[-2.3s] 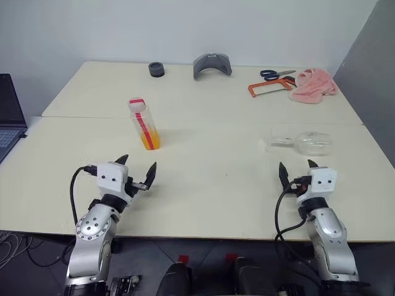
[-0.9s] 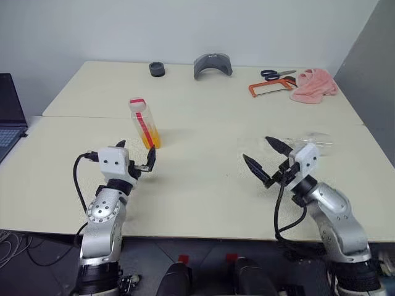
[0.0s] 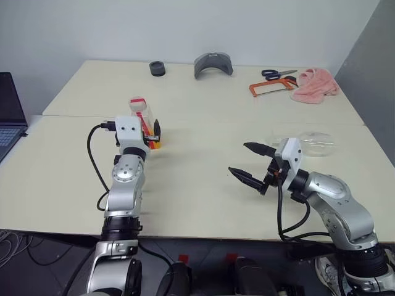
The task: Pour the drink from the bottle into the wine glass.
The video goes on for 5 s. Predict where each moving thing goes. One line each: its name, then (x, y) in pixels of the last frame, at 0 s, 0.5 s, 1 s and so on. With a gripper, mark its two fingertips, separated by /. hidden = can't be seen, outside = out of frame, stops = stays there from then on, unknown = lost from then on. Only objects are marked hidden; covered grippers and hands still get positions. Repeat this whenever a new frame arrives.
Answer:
clear bottle of orange drink: (145, 125) (145, 125) (145, 125) (145, 125) (147, 125) (172, 132) (216, 155) (223, 164) (224, 165) (227, 166) (231, 165)
white cap with red stripe: (137, 104) (137, 104) (137, 104) (137, 104) (140, 102) (168, 109) (216, 133) (225, 145) (227, 146) (231, 147) (235, 146)
left gripper: (125, 118)/(156, 119) (124, 111)/(155, 112) (124, 108)/(155, 109) (126, 108)/(156, 109) (132, 108)/(157, 109) (165, 115)/(181, 118) (223, 138)/(230, 149) (233, 151)/(237, 165) (234, 151)/(239, 165) (238, 153)/(243, 167) (243, 152)/(248, 166)
right gripper: (228, 167)/(243, 144) (227, 167)/(242, 144) (227, 167)/(242, 143) (227, 167)/(241, 143) (227, 167)/(241, 143) (231, 165)/(246, 142) (234, 156)/(251, 132) (217, 156)/(235, 131) (216, 149)/(227, 134) (222, 155)/(228, 136) (231, 153)/(239, 127)

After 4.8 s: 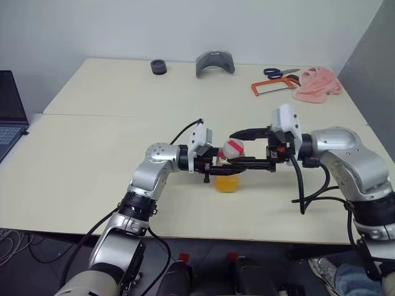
clear bottle of orange drink: (230, 167) (233, 162) (236, 158) (236, 159) (235, 163) (237, 160) (240, 157) (239, 157) (232, 160) (231, 155) (231, 156)
white cap with red stripe: (233, 148) (238, 144) (242, 140) (242, 141) (239, 145) (242, 141) (245, 138) (244, 138) (237, 142) (234, 136) (236, 135)
left gripper: (241, 154)/(246, 169) (244, 150)/(250, 164) (247, 147)/(253, 161) (248, 148)/(252, 162) (248, 151)/(250, 167) (250, 149)/(253, 163) (251, 146)/(255, 160) (250, 146)/(254, 160) (244, 149)/(247, 164) (240, 144)/(244, 157) (241, 144)/(245, 157)
right gripper: (226, 160)/(229, 136) (227, 145)/(243, 125) (223, 133)/(246, 122) (226, 135)/(240, 127) (223, 150)/(228, 133) (224, 142)/(239, 128) (226, 133)/(250, 122) (230, 132)/(244, 123) (222, 147)/(231, 128) (219, 145)/(235, 118) (219, 137)/(241, 116)

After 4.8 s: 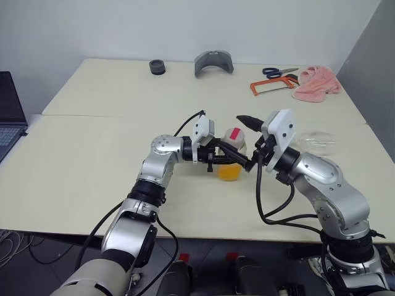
right gripper: (214, 139)/(236, 117) (228, 134)/(250, 115) (230, 147)/(248, 124) (224, 135)/(246, 115) (226, 134)/(249, 115) (229, 136)/(251, 118) (230, 136)/(252, 119) (230, 135)/(251, 118) (230, 137)/(252, 120) (229, 140)/(250, 122) (228, 142)/(248, 124)

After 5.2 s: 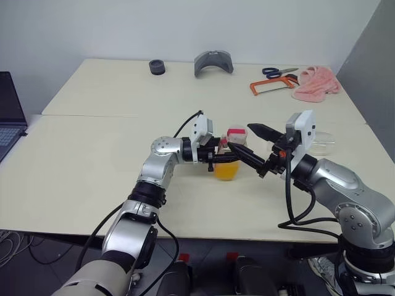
clear bottle of orange drink: (231, 155) (231, 155) (230, 155) (227, 152) (225, 150) (218, 144) (162, 117) (139, 121) stops
white cap with red stripe: (237, 134) (238, 134) (248, 138) (274, 147) (300, 155) (305, 186) hidden hidden hidden hidden hidden
left gripper: (240, 143)/(244, 157) (241, 143)/(245, 157) (240, 142)/(244, 156) (237, 139)/(243, 152) (234, 135)/(242, 148) (225, 128)/(235, 140) (156, 101)/(173, 105) (128, 104)/(148, 106) (122, 109)/(151, 111) (124, 125)/(153, 128) (136, 148)/(159, 156)
right gripper: (227, 142)/(247, 125) (222, 142)/(242, 124) (231, 140)/(248, 125) (258, 145)/(273, 135) (285, 151)/(298, 145) (287, 178)/(311, 172) (230, 154)/(248, 131) (188, 152)/(205, 129) (182, 155)/(199, 131) (193, 162)/(209, 139) (222, 172)/(240, 159)

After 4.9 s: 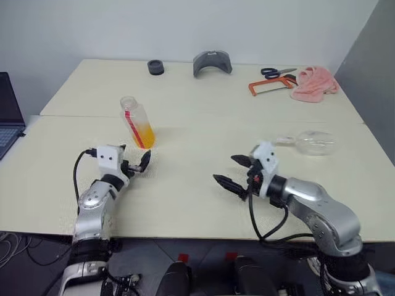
clear bottle of orange drink: (138, 123) (138, 123) (135, 124) (135, 124) (135, 125) (134, 126) (127, 127) (133, 125) (133, 125) (135, 125) (138, 124)
white cap with red stripe: hidden hidden hidden hidden hidden hidden (295, 184) (301, 185) (301, 185) (301, 185) (304, 187)
clear wine glass: (302, 143) (302, 143) (297, 141) (293, 136) (289, 132) (278, 131) (242, 130) (198, 133) (197, 133) (199, 133) (202, 133)
left gripper: (125, 144)/(151, 150) (181, 161)/(195, 179) (202, 161)/(207, 185) (200, 161)/(206, 185) (198, 162)/(204, 186) (196, 164)/(202, 188) (180, 157)/(191, 178) (155, 151)/(173, 169) (152, 140)/(172, 158) (141, 140)/(165, 154) (124, 148)/(150, 155)
right gripper: (213, 175)/(230, 157) (260, 158)/(278, 167) (278, 138)/(288, 146) (274, 136)/(283, 142) (271, 135)/(278, 138) (263, 136)/(269, 138) (231, 138)/(237, 139) (190, 144)/(199, 141) (184, 155)/(202, 143) (197, 170)/(211, 152) (208, 186)/(218, 161)

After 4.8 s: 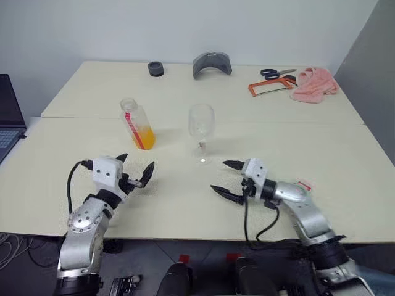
clear bottle of orange drink: (138, 124) (138, 124) (138, 124) (138, 124) (142, 124) (160, 109) (178, 94) (180, 90) (177, 83) (175, 77) (172, 73)
left gripper: (128, 153)/(154, 161) (118, 140)/(144, 147) (122, 127)/(147, 135) (125, 118)/(150, 125) (130, 114)/(152, 119) (155, 98)/(172, 109) (182, 82)/(191, 100) (190, 80)/(189, 100) (189, 73)/(187, 93) (187, 70)/(185, 89) (185, 66)/(183, 85)
right gripper: (210, 185)/(222, 162) (203, 188)/(213, 158) (199, 180)/(211, 151) (197, 176)/(209, 146) (196, 173)/(210, 144) (206, 157)/(222, 130) (217, 139)/(236, 116) (218, 135)/(239, 114) (218, 136)/(238, 115) (218, 142)/(238, 121) (220, 145)/(239, 123)

